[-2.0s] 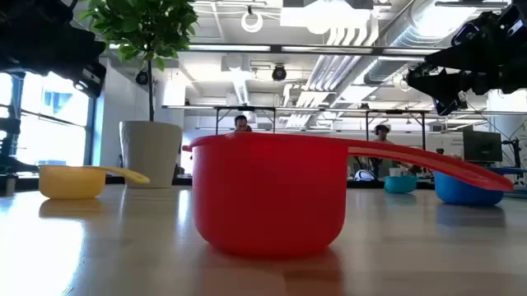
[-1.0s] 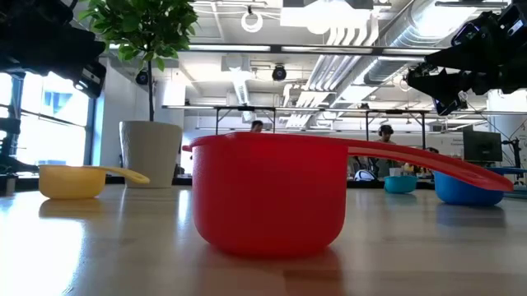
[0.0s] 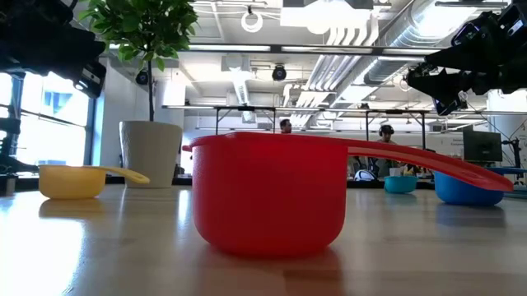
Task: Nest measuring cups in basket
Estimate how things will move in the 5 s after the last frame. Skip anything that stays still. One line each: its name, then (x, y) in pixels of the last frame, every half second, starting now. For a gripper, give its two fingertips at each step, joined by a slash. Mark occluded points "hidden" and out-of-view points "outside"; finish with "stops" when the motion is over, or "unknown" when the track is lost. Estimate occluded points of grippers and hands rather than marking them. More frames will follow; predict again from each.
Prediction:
robot's left gripper: (101, 46)/(93, 39) (106, 47)/(98, 41) (121, 51)/(117, 43) (127, 39)/(123, 30) (132, 4)/outside outside outside (237, 6)/outside (258, 44)/(259, 26) (289, 58)/(291, 42) (286, 63)/(287, 46)
robot's right gripper: (424, 63)/(408, 84) (424, 63)/(408, 84) (424, 63)/(408, 84) (420, 70)/(405, 83) (411, 75)/(401, 88) (403, 70)/(400, 95) (403, 69)/(400, 95) (403, 69)/(401, 94) (403, 76)/(402, 101) (403, 78)/(401, 103) (402, 85)/(401, 109)

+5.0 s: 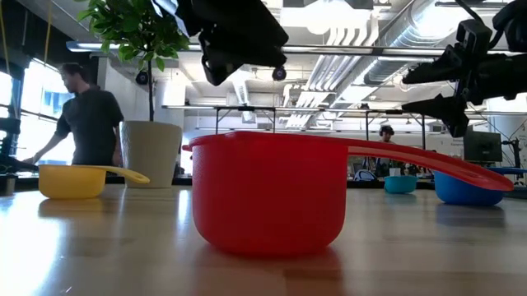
red measuring cup: (284, 189) (284, 189) (284, 189) (284, 189) (284, 188) (268, 175) (235, 132) (208, 74) hidden hidden hidden
robot's left gripper: (286, 63)/(287, 46) (259, 98)/(256, 80) (250, 122)/(248, 106) (250, 157)/(250, 144) (253, 163)/(253, 153) (253, 175)/(254, 166) (248, 197)/(249, 193) (227, 155)/(227, 154) (136, 93)/(136, 93) (0, 25)/(0, 25) outside

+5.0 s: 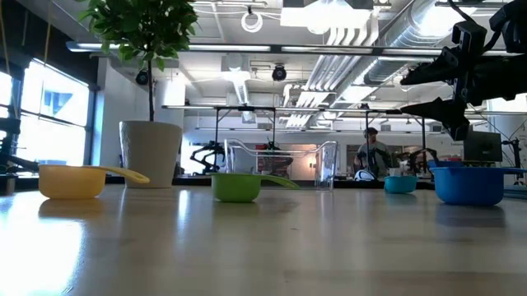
robot's right gripper: (399, 86)/(400, 111) (399, 86)/(400, 111) (399, 86)/(400, 111) (399, 86)/(400, 111) (399, 86)/(400, 111) (400, 85)/(400, 110) (400, 85)/(400, 110) (400, 85)/(400, 110) (400, 85)/(400, 111) (399, 65)/(396, 91) (400, 50)/(395, 77)

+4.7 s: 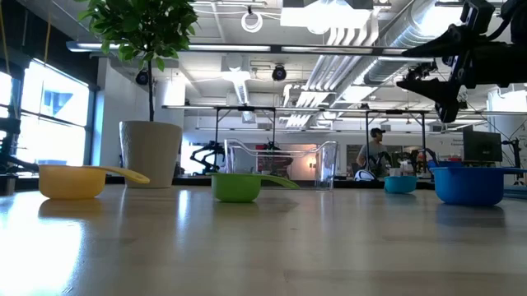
robot's left gripper: outside outside outside outside outside outside (13, 84)/(10, 77) (91, 53)/(93, 48) (105, 41)/(106, 36) (120, 46)/(121, 42) (120, 46)/(121, 42)
robot's right gripper: (399, 57)/(395, 84) (401, 44)/(396, 70) (407, 25)/(401, 52) (407, 28)/(401, 54) (407, 28)/(401, 54) (407, 29)/(401, 55) (394, 22)/(391, 48) (404, 69)/(413, 89) (433, 119)/(448, 132) (457, 173)/(470, 173) (460, 177)/(461, 177)

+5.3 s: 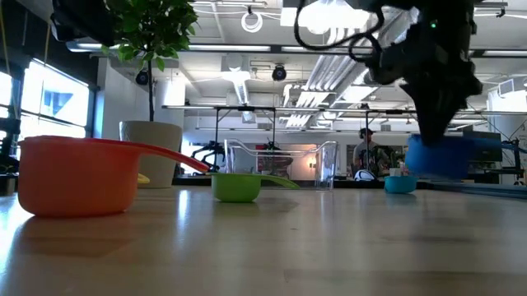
red measuring cup: (87, 169) (87, 169) (87, 169) (87, 169) (94, 169) (126, 169) (168, 170) (190, 170) stops
orange measuring cup: (84, 176) (84, 176) (84, 176) (84, 176) (91, 176) (124, 177) (165, 178) (187, 179) stops
blue measuring cup: (445, 155) (385, 92) (370, 70) (373, 70) (375, 69) (376, 68) (377, 68) (352, 46) (308, 10) hidden (226, 0)
robot's left gripper: (112, 45)/(113, 40) (90, 52)/(90, 47) (46, 95)/(45, 92) (26, 140)/(28, 139) (37, 171)/(41, 171) (86, 180)/(91, 179) (147, 183)/(153, 181) (173, 152)/(178, 149) (177, 72)/(180, 68) (162, 23)/(164, 18) (141, 20)/(143, 16)
robot's right gripper: (426, 145)/(427, 145) (370, 79)/(370, 79) (356, 56)/(356, 56) (359, 56)/(359, 56) (361, 55)/(361, 55) (362, 55)/(362, 55) (363, 55)/(363, 55) (336, 19)/(336, 19) outside outside outside

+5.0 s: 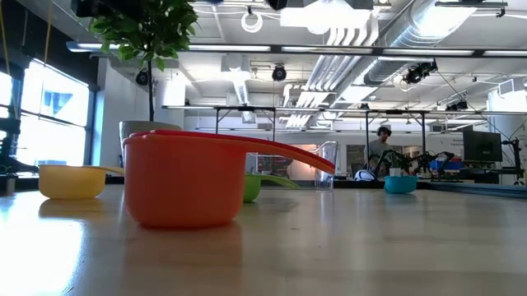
blue measuring cup: (226, 0) (219, 49) (231, 85) (230, 95) (212, 125) (194, 151) (191, 152) (197, 151) (206, 150) stops
robot's left gripper: (141, 20)/(143, 16) (140, 22)/(142, 17) (142, 24)/(144, 19) (144, 27)/(146, 22) (144, 27)/(147, 23) (144, 27)/(147, 23) (144, 27)/(146, 23) (144, 27)/(146, 23) (133, 23)/(135, 18) (82, 21)/(79, 14) (36, 53)/(29, 41)
robot's right gripper: outside (218, 9)/(218, 9) (233, 53)/(233, 53) (228, 70)/(228, 70) (234, 71)/(231, 77) (224, 92)/(225, 98) (243, 157)/(243, 160) (263, 159)/(263, 164) (291, 150)/(292, 159) (293, 152)/(296, 161) (304, 151)/(308, 161)

